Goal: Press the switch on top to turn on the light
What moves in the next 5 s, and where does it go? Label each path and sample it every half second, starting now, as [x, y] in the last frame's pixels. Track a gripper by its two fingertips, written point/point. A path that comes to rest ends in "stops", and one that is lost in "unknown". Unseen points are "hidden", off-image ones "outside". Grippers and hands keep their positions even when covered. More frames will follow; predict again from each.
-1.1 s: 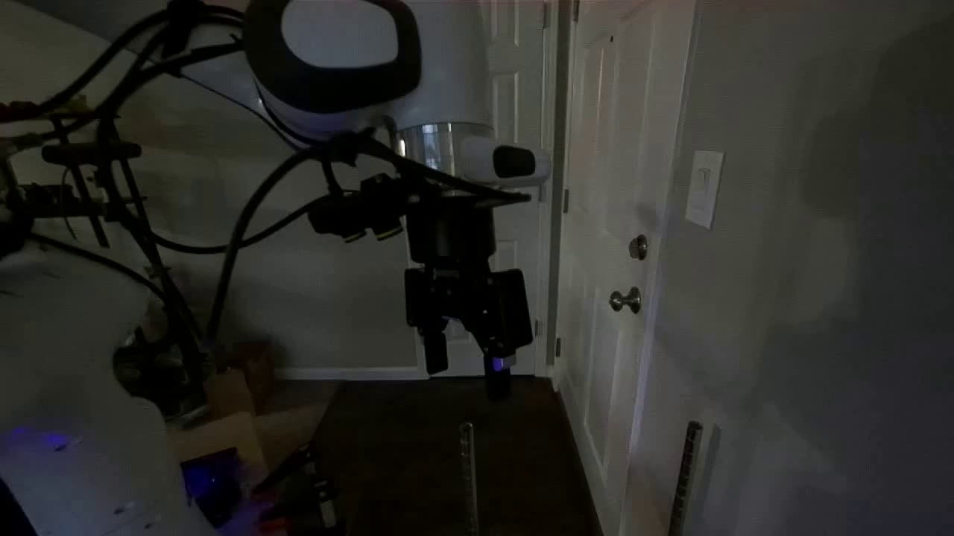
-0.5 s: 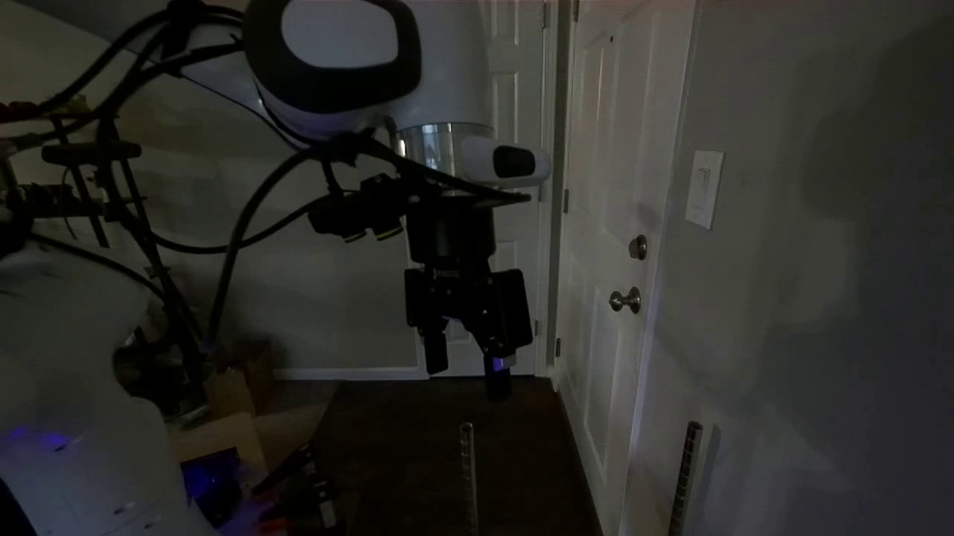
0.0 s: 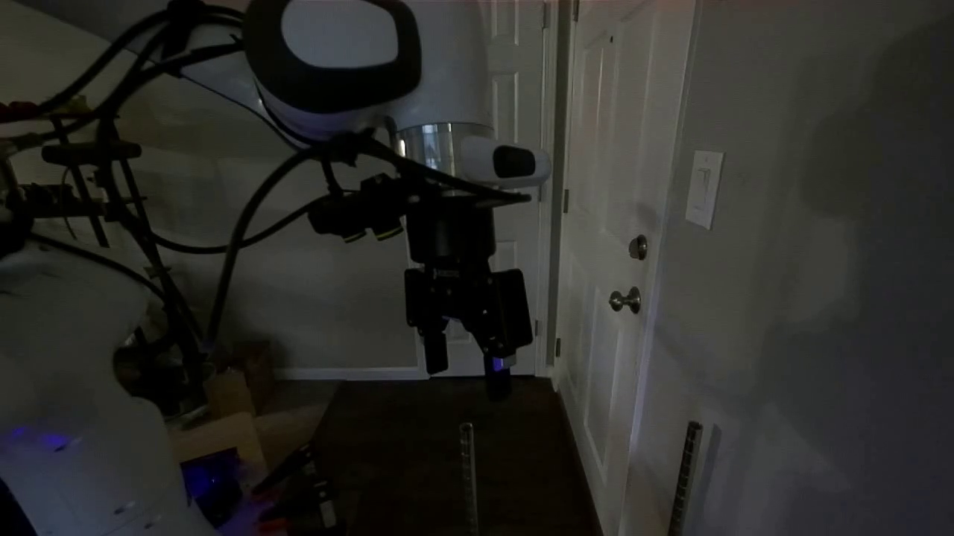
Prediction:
black robot gripper: [438, 371]/[498, 398] [442, 351]/[483, 370] [446, 331]/[468, 342] [453, 311]/[458, 314] [496, 282]/[500, 284] [539, 253]/[543, 255] [577, 227]/[582, 229] [599, 215]/[604, 217] [604, 214]/[608, 216] [610, 206]/[615, 207] [634, 193]/[639, 194]

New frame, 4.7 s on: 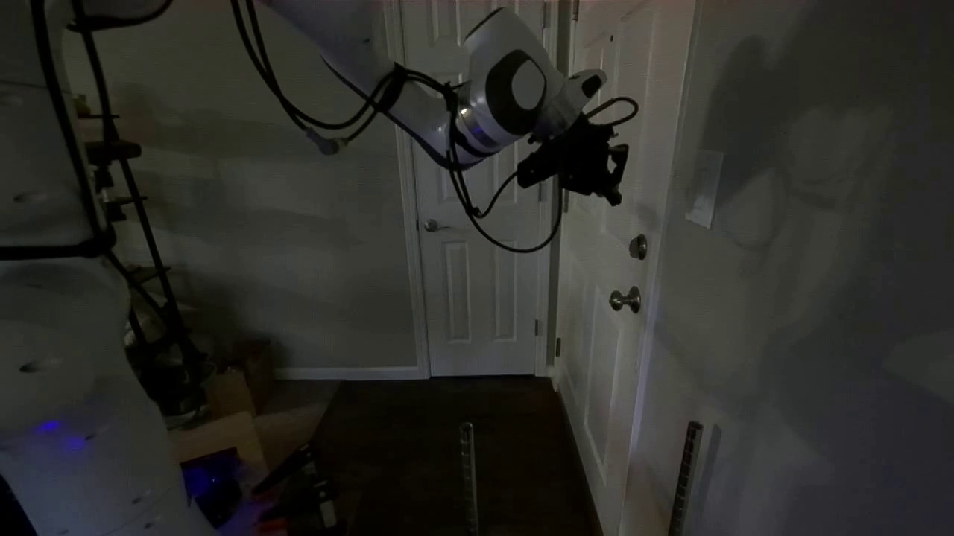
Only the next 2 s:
black robot gripper: [614, 201]/[619, 203] [644, 189]/[649, 190] [673, 178]/[678, 178] [689, 177]/[694, 177] [698, 174]/[702, 174]

